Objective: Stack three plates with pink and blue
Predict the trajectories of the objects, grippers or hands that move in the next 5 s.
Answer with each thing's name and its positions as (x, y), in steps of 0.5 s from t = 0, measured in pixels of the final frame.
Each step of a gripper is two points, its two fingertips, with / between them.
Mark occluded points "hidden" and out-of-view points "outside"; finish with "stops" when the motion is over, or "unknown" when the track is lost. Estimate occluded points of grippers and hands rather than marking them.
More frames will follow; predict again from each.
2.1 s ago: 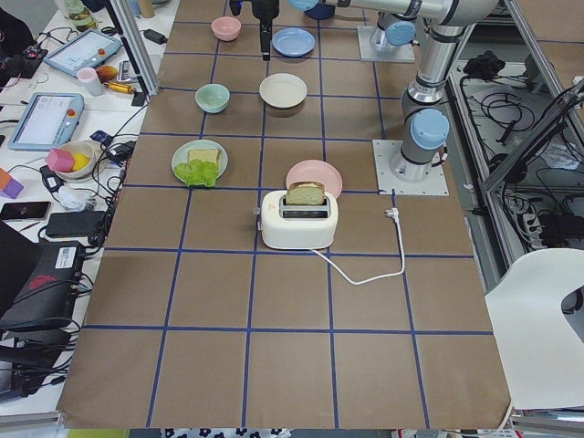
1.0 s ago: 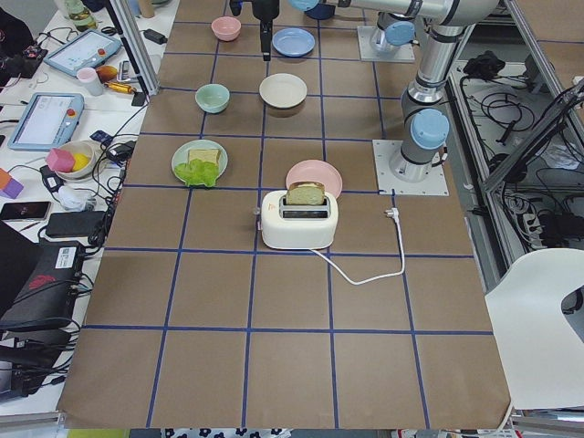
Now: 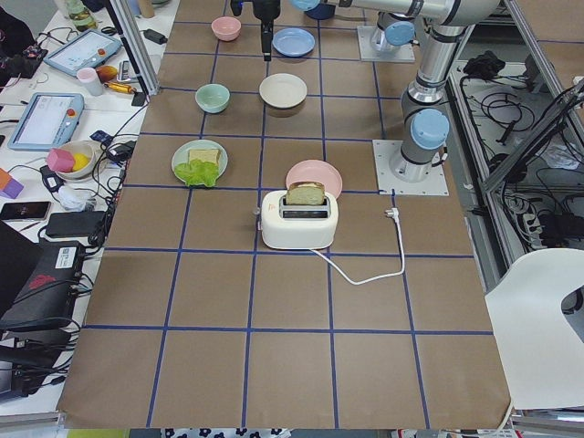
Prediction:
pink plate: (314, 181) (314, 181) (314, 181) (314, 181) (314, 181) (314, 181) (311, 179) (296, 170) (282, 149) (277, 116) (274, 93)
blue plate: (293, 42) (293, 42) (293, 42) (293, 42) (293, 42) (293, 42) (293, 42) (295, 43) (293, 40) (284, 28) (278, 20)
left gripper: (267, 61)/(267, 58) (275, 75)/(274, 71) (284, 90)/(282, 86) (294, 134)/(292, 129) (302, 162)/(300, 156) (306, 166)/(305, 161) (307, 166)/(306, 162) (296, 151)/(295, 147) (284, 127)/(284, 124) (279, 96)/(279, 93) (277, 74)/(277, 71)
right gripper: outside outside outside outside (291, 30)/(291, 26) (293, 33)/(293, 30) (295, 35)/(295, 33) (295, 34)/(295, 31) (293, 29)/(293, 26) (284, 16)/(284, 13) (277, 8)/(277, 5)

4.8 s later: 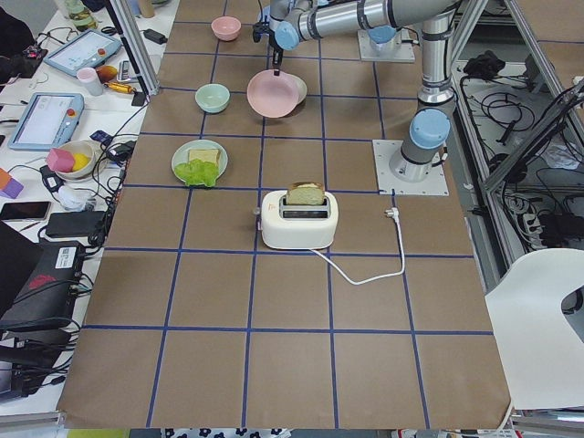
blue plate: (278, 19) (276, 20) (274, 22) (273, 26) (275, 42) (280, 60) (282, 73) (282, 78) (283, 84) stops
left gripper: (276, 75)/(276, 72) (278, 72)/(278, 68) (279, 69)/(280, 65) (276, 67)/(277, 62) (263, 67)/(263, 63) (270, 65)/(270, 60) (274, 65)/(274, 60) (276, 67)/(276, 63) stops
right gripper: (278, 7)/(278, 5) (276, 8)/(276, 6) (273, 9)/(273, 7) (272, 13)/(272, 11) (277, 28)/(277, 25) (283, 45)/(283, 43) (286, 56)/(287, 53) (286, 60)/(287, 56) (286, 63)/(287, 59) (284, 63)/(285, 60) (279, 60)/(280, 56)

